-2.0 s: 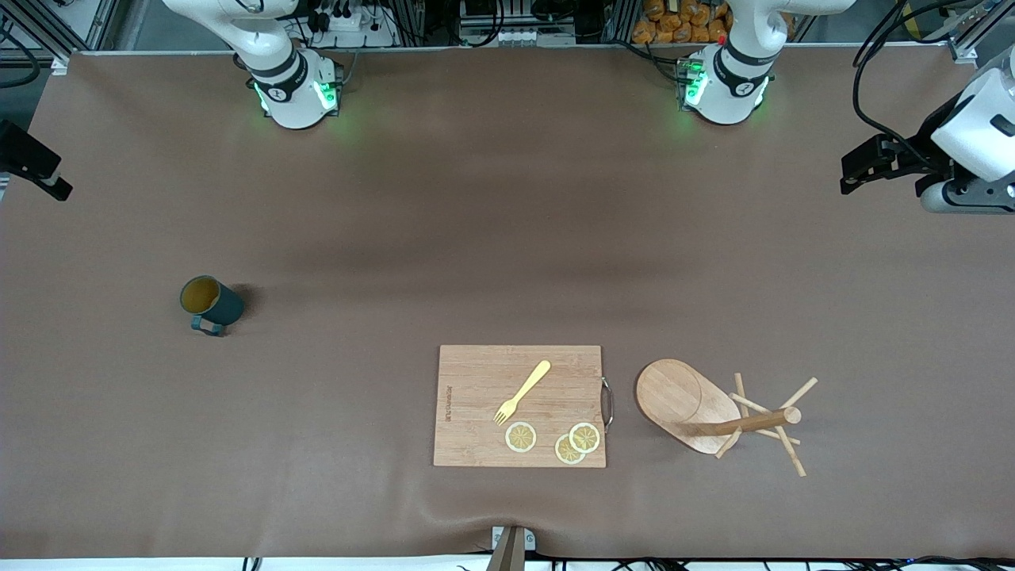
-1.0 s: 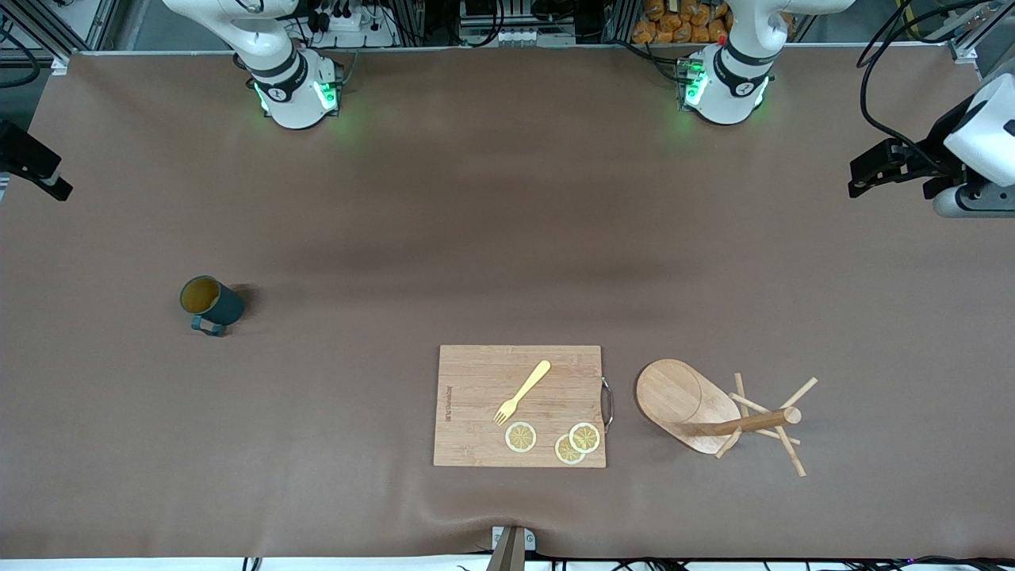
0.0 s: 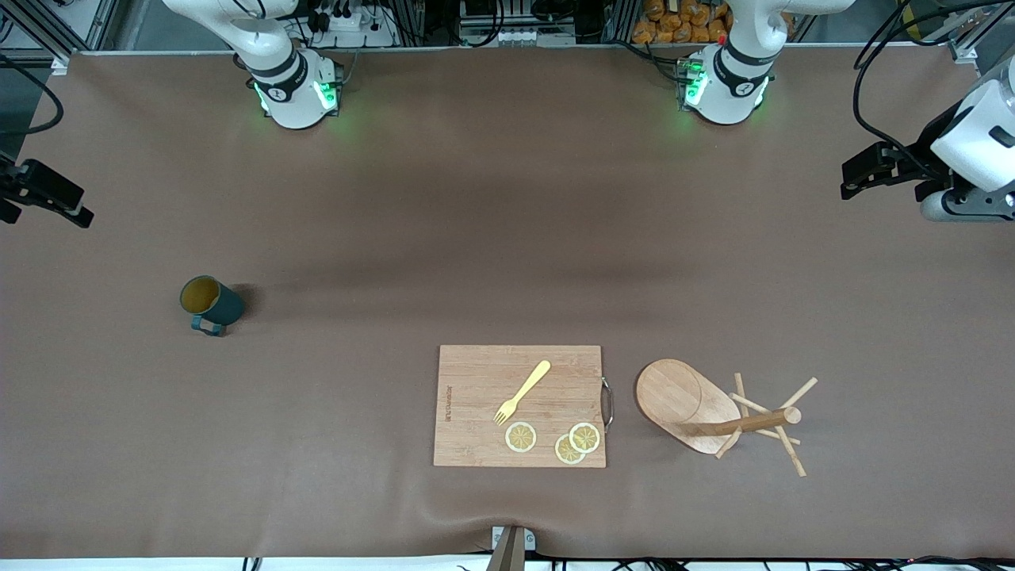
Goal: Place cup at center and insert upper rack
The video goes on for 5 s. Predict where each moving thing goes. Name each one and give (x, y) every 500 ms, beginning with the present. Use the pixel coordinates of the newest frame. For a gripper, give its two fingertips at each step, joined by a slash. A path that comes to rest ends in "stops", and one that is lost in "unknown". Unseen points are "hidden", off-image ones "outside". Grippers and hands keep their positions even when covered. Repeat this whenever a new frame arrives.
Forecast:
robot's right gripper: (19, 217)/(87, 221) (56, 247)/(118, 251) (110, 294)/(165, 298) (141, 307)/(189, 313) (169, 312)/(214, 318) (189, 303)/(231, 308) (207, 298)/(233, 302) (213, 297)/(231, 300) (218, 297)/(232, 299) (223, 296)/(225, 296) (216, 294)/(218, 294)

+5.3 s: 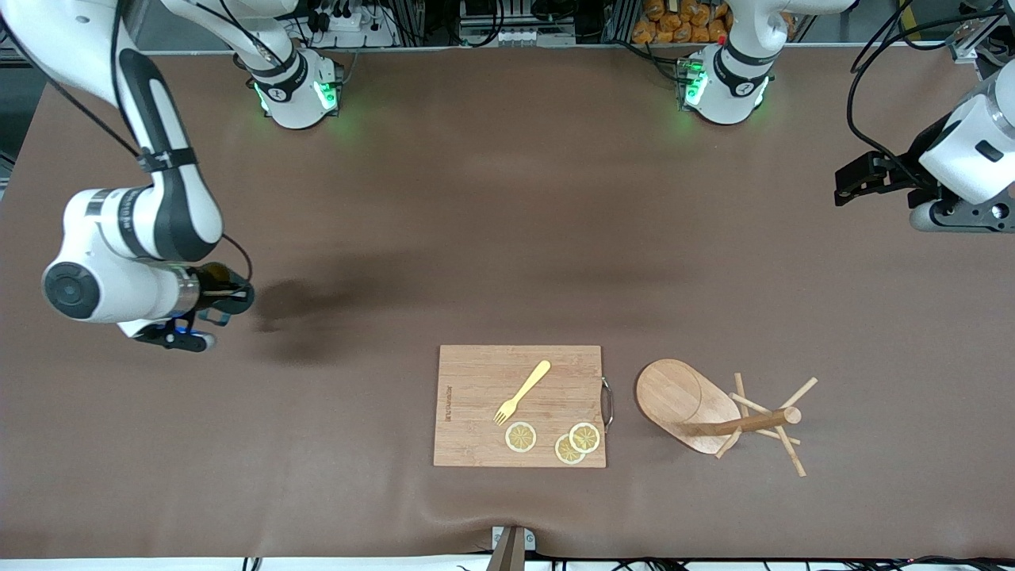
dark teal mug: (224, 290) (282, 273) (358, 252) (409, 245) (459, 241) (502, 240) (535, 235) (547, 228) (553, 229) stops
robot's right gripper: (237, 287)/(239, 288) (295, 276)/(297, 276) (371, 261)/(373, 262) (419, 262)/(421, 263) (468, 254)/(469, 256) (515, 259)/(516, 261) (546, 252)/(547, 254) (561, 239)/(561, 241) (561, 244)/(562, 246) (561, 247)/(561, 249) (558, 237)/(563, 259)

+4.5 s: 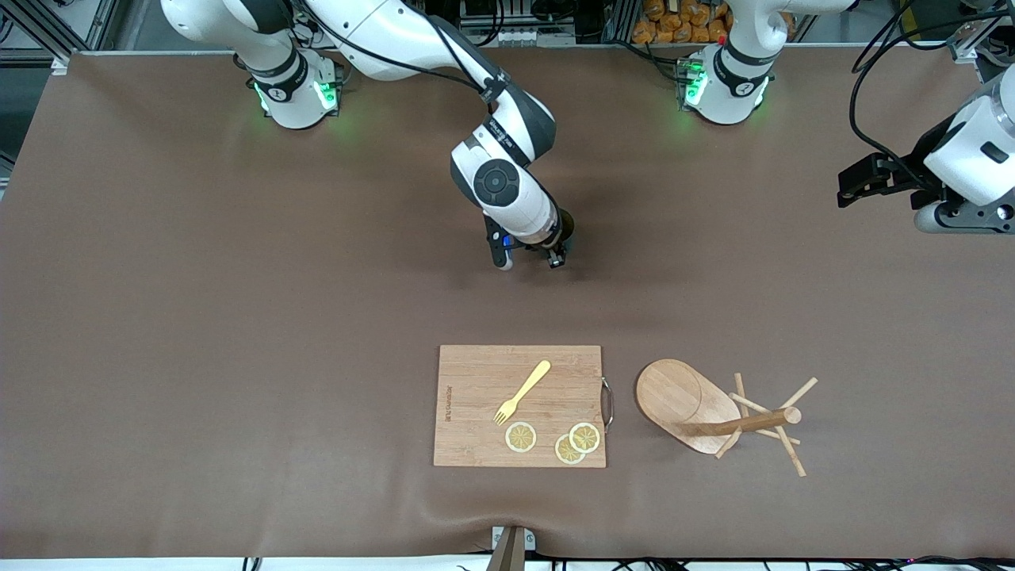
robot's left gripper: (842, 202)/(910, 203) (842, 202)/(910, 203) (841, 202)/(908, 203) (837, 206)/(904, 207) (838, 211)/(906, 212) (828, 217)/(896, 219) (719, 234)/(779, 234) (535, 223)/(590, 221) (473, 202)/(521, 191) (454, 208)/(495, 191) (466, 224)/(503, 206)
robot's right gripper: (561, 247)/(561, 250) (558, 237)/(563, 260) (559, 221)/(569, 259) (552, 219)/(563, 261) (506, 226)/(519, 274) (403, 248)/(424, 297) (293, 258)/(326, 299) (195, 265)/(239, 292) (116, 264)/(172, 272) (98, 228)/(155, 233) (62, 214)/(126, 220)

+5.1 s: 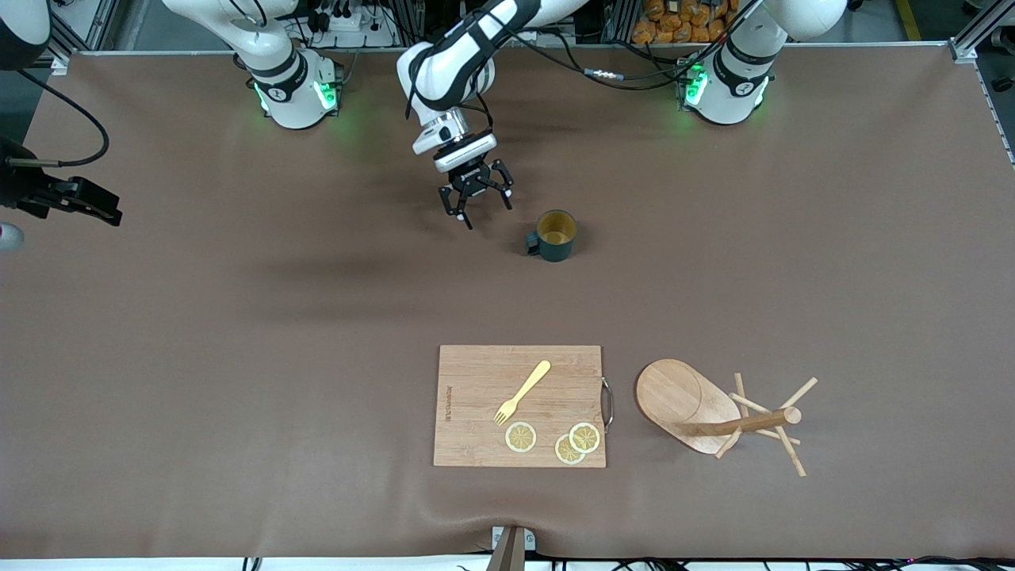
dark teal mug: (553, 236) (553, 236) (553, 236) (554, 236) (554, 239) (546, 247) (546, 253) (564, 261) (582, 269) (624, 297) (631, 321)
robot's left gripper: (472, 227)/(508, 209) (488, 236)/(523, 217) (490, 249)/(526, 232) (497, 261)/(533, 243) (502, 268)/(538, 251) (514, 270)/(527, 264) (517, 272)/(519, 271) (516, 283)/(518, 282) (539, 298)/(542, 296) (584, 318)/(586, 316) (609, 349)/(611, 346)
robot's right gripper: (49, 212)/(116, 219) (39, 216)/(107, 224) (46, 208)/(108, 217) (34, 204)/(99, 213) (25, 204)/(87, 214) stops

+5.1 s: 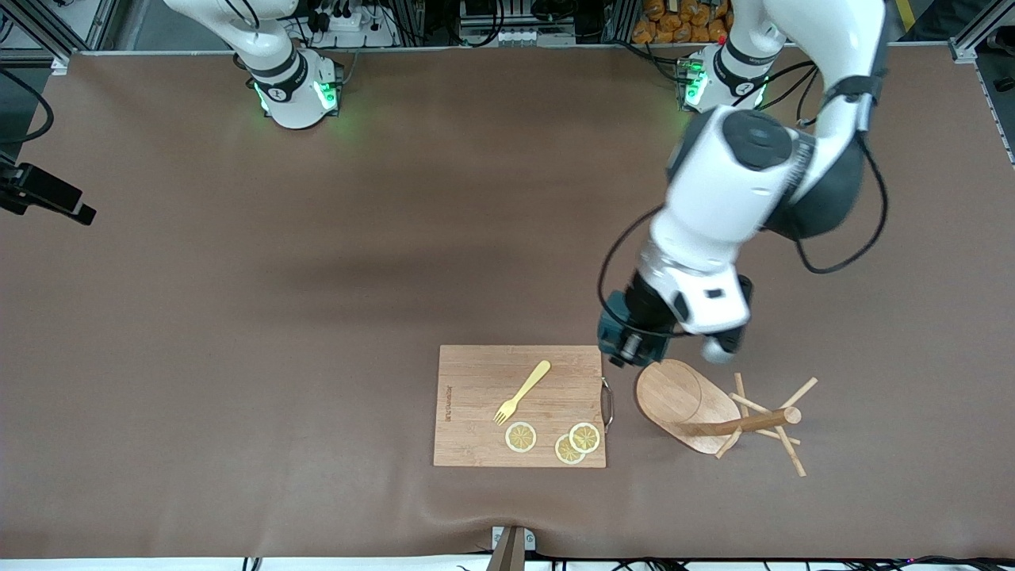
dark teal mug: (630, 327) (659, 373) (665, 393) (699, 403) (710, 405) (719, 408) (727, 410) stops
robot's left gripper: (615, 363)/(616, 360) (666, 420)/(665, 417) (675, 437)/(674, 433) (720, 449)/(718, 446) (728, 448)/(726, 445) (752, 450)/(751, 447) (761, 459)/(750, 438) (781, 464)/(751, 409) (791, 398)/(783, 342) (813, 325)/(834, 281) (819, 244)/(872, 225)

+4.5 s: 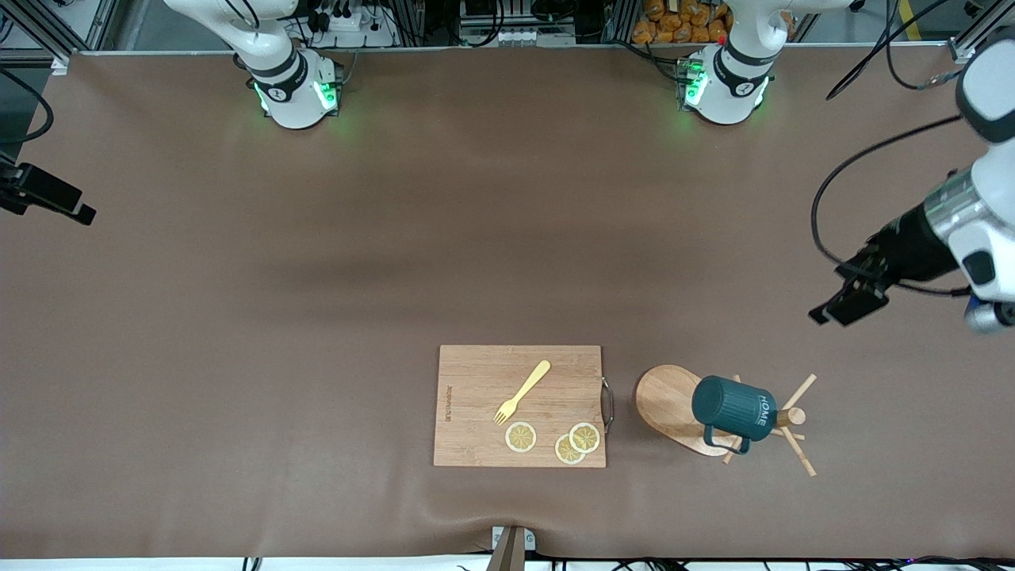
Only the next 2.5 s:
robot's left gripper: (816, 317)/(840, 276) (820, 238)/(874, 222) (815, 182)/(885, 186) (827, 161)/(897, 167) stops

